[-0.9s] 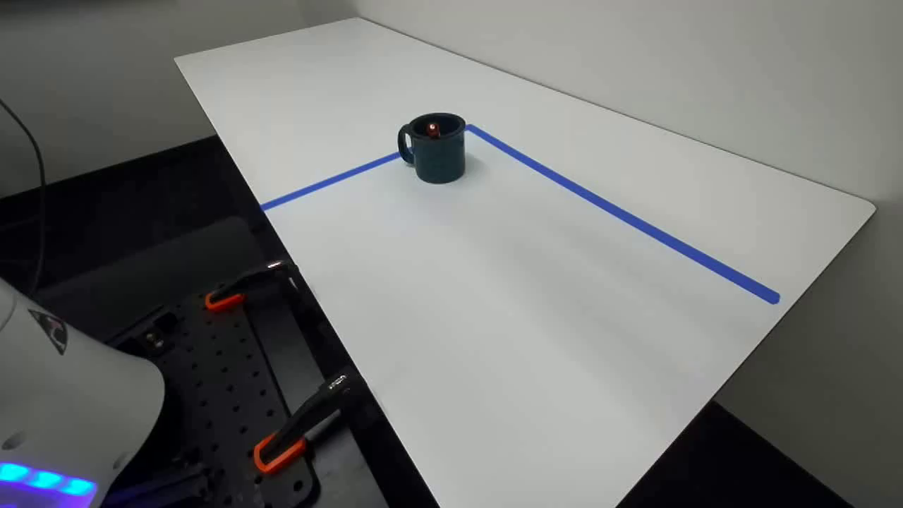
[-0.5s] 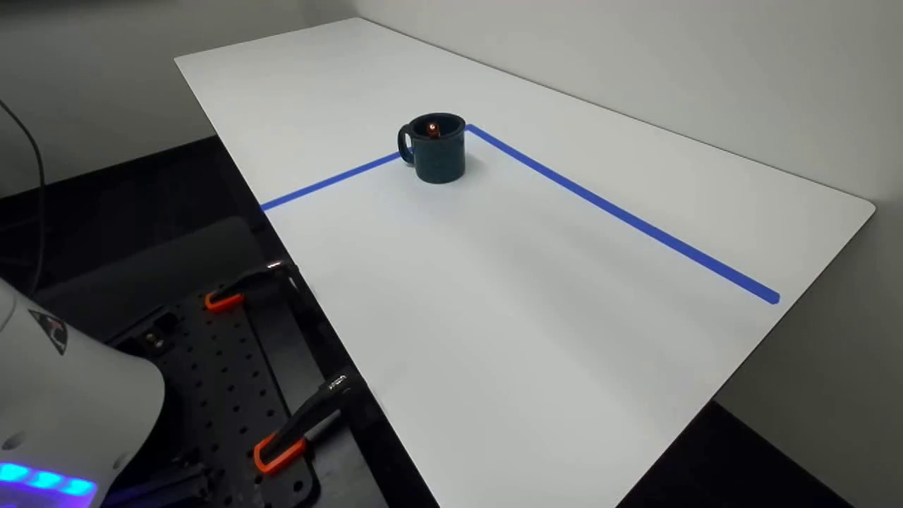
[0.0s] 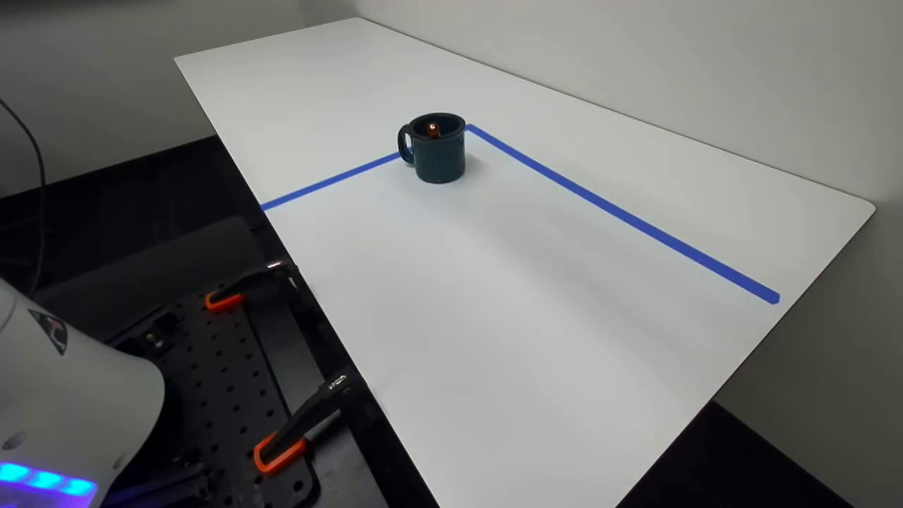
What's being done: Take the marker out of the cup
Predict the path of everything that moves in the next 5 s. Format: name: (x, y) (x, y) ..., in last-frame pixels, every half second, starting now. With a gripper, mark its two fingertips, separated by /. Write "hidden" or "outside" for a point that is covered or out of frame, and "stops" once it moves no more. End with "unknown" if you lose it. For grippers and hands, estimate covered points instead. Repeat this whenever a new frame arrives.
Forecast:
red marker: (437, 145) (437, 145) (437, 145) (437, 145) (437, 145) (437, 145) (437, 145) (439, 138) (439, 137) (441, 115) (455, 68)
gripper: outside (521, 8)/(447, 27) (442, 68)/(381, 82) (446, 72)/(389, 88) (452, 97)/(400, 107) (450, 108)/(400, 116) (449, 125)/(408, 131) (437, 129)/(425, 131) (438, 128)/(427, 130) (442, 108)/(430, 109) (455, 57)/(442, 59)

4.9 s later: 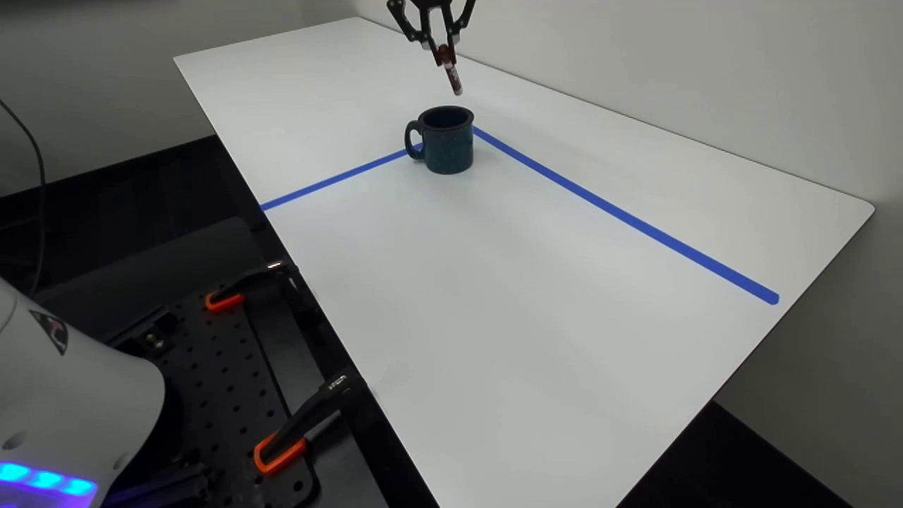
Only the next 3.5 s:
red marker: (450, 69) (488, 63) (489, 119) (486, 161) (484, 166) (486, 173) (488, 181) (490, 186)
gripper: (452, 63)/(440, 65) (488, 53)/(474, 56) (510, 122)/(497, 122) (484, 169)/(472, 167) (488, 176)/(477, 174) (490, 202)/(479, 200) (499, 203)/(474, 197) (523, 174)/(473, 165)

